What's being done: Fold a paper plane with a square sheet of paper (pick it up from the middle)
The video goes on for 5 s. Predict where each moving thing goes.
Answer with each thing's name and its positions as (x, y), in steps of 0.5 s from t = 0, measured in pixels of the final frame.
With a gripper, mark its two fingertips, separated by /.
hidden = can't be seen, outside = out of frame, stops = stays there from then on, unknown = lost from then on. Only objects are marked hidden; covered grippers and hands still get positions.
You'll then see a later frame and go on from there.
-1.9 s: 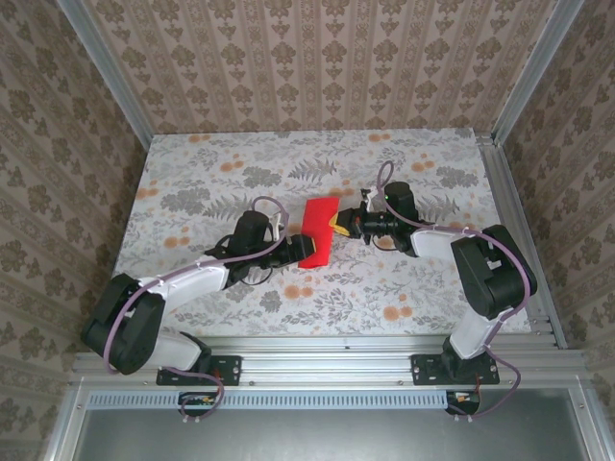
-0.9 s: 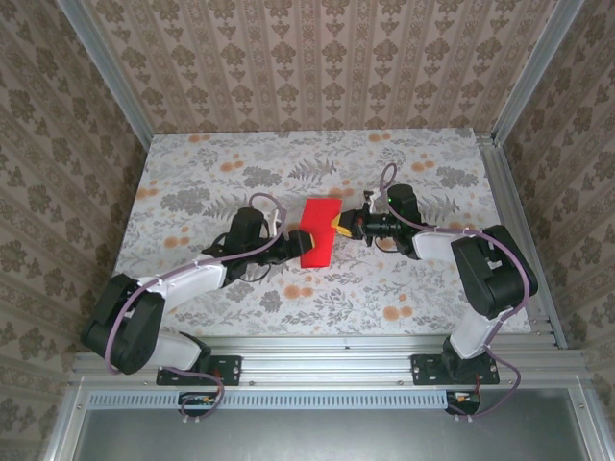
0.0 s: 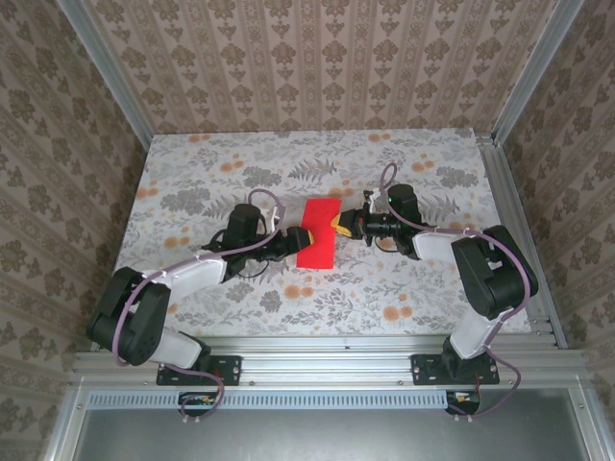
red folded paper sheet: (319, 233) (319, 233) (321, 233) (321, 234) (321, 233) (322, 233) (321, 247) (324, 262) (328, 258) stops
robot's left gripper: (299, 246)/(312, 240) (301, 245)/(314, 239) (306, 242)/(317, 237) (305, 244)/(314, 241) (306, 242)/(312, 240) (308, 245)/(310, 244) (307, 256)/(309, 255) (310, 269)/(311, 269) (310, 267)/(311, 267) (313, 263)/(314, 263) (315, 263)/(317, 262)
robot's right gripper: (332, 224)/(332, 224) (332, 224)/(332, 225) (332, 225)/(332, 225) (332, 226)/(332, 227) (332, 225)/(332, 226) (332, 226)/(332, 226) (331, 239)/(332, 240) (336, 254)/(337, 255) (342, 251)/(351, 255) (335, 261)/(345, 260) (325, 280)/(337, 271)

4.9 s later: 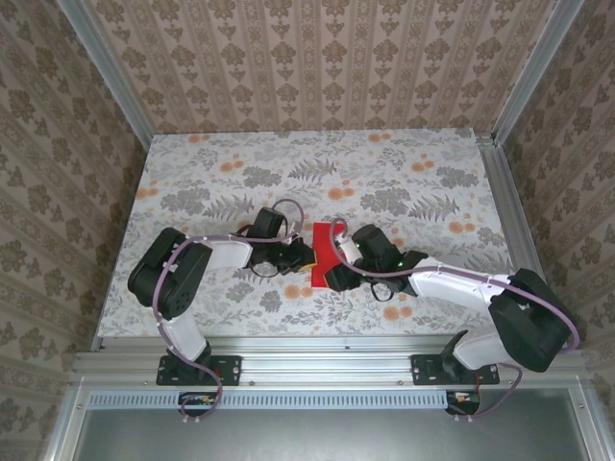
robot's left gripper: (315, 263)/(316, 262) (314, 262)/(316, 261) (313, 262)/(315, 261) (312, 262)/(315, 260) (309, 265)/(315, 260) (311, 239)/(322, 234) (322, 240)/(331, 237) (320, 253)/(328, 251) stops
robot's right gripper: (326, 278)/(338, 270) (318, 293)/(329, 280) (313, 287)/(322, 276) (316, 279)/(316, 278) (318, 272)/(319, 271) (320, 273)/(321, 273) (319, 275)/(320, 275) (324, 272)/(325, 272) (331, 269)/(332, 269) stops

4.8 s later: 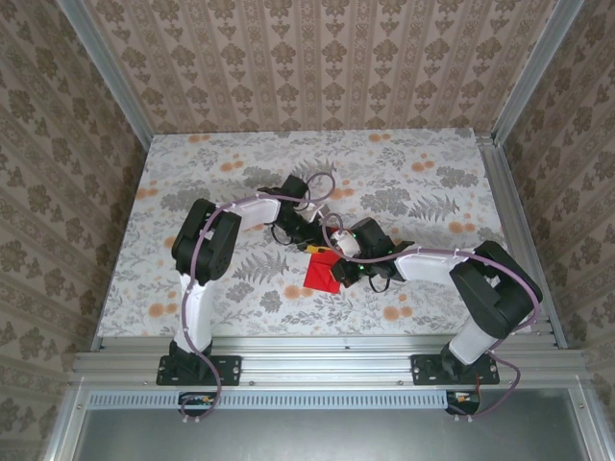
robot's left gripper: (323, 251)/(332, 249) (316, 250)/(326, 248) (317, 262)/(326, 261) (317, 262)/(326, 260) (321, 271)/(329, 269) (320, 272)/(328, 270) (319, 270)/(327, 267) (319, 269)/(327, 266) (318, 267)/(326, 263) stops

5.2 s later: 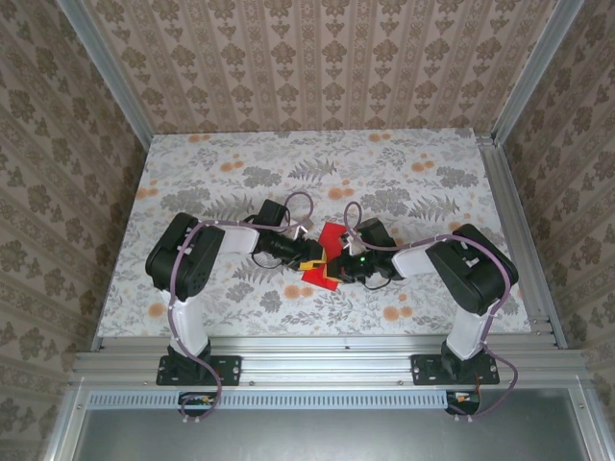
robot's left gripper: (318, 265)/(325, 260) (319, 253)/(326, 248) (326, 243)/(334, 239) (328, 250)/(336, 248) (327, 252)/(335, 250) (327, 252)/(335, 251) (330, 248)/(338, 247) (335, 237)/(344, 236) (337, 242)/(344, 241) (337, 245)/(344, 245) (337, 247)/(344, 247)
robot's right gripper: (323, 275)/(324, 276) (326, 272)/(326, 272) (327, 274)/(327, 274) (329, 272)/(330, 272) (337, 271)/(337, 271) (341, 268)/(341, 268) (342, 272)/(343, 273) stops

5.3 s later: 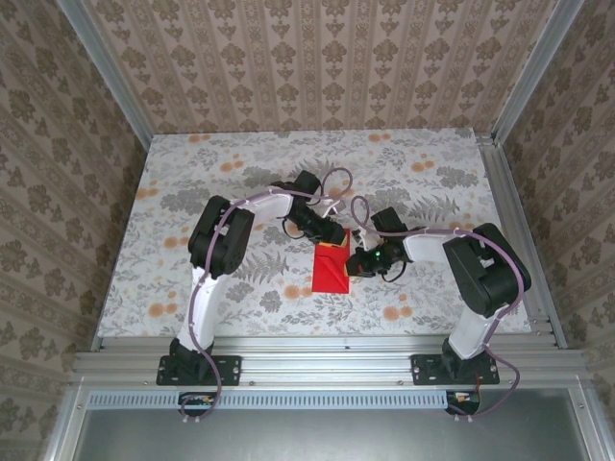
robot's left gripper: (337, 247)/(344, 247) (337, 247)/(344, 247) (337, 247)/(344, 247) (337, 247)/(344, 247) (337, 246)/(345, 245) (332, 229)/(341, 228) (335, 255)/(344, 253) (336, 258)/(345, 257) (331, 262)/(340, 261) stops

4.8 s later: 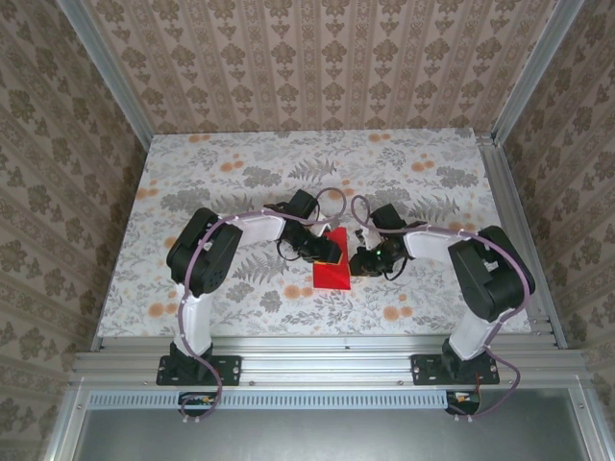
robot's left gripper: (330, 263)/(338, 263) (330, 263)/(338, 263) (330, 263)/(338, 263) (330, 263)/(338, 264) (329, 263)/(338, 264) (329, 263)/(338, 263) (329, 263)/(337, 263) (325, 253)/(333, 253) (330, 260)/(339, 260) (338, 271)/(343, 270) (341, 279)/(344, 278)
robot's right gripper: (350, 273)/(353, 274) (345, 270)/(345, 270) (341, 278)/(342, 278) (343, 281)/(343, 281) (341, 281)/(342, 282) (339, 287)/(340, 287) (345, 291)/(345, 292) stops

